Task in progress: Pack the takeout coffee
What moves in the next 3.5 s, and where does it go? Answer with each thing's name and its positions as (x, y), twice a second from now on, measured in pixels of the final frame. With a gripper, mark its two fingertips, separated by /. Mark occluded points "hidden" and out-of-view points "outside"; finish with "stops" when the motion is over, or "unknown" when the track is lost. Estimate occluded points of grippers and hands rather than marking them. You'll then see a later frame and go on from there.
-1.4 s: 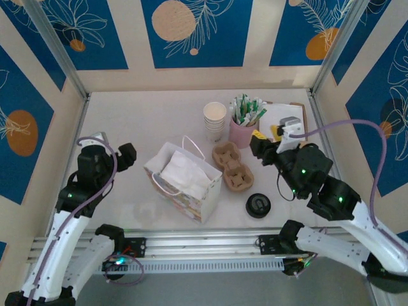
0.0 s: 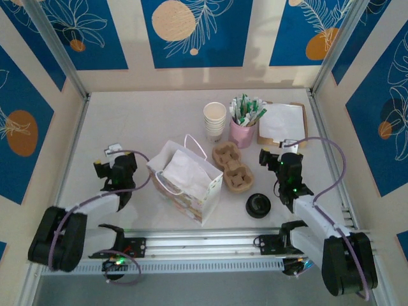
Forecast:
robot's left gripper: (101, 160)/(124, 153) (106, 154)/(130, 149) (112, 150)/(135, 148) (116, 145)/(139, 145) stops
robot's right gripper: (267, 149)/(290, 152) (268, 148)/(290, 152) (268, 146)/(290, 150) (265, 144)/(288, 147) (263, 142)/(285, 144) stops

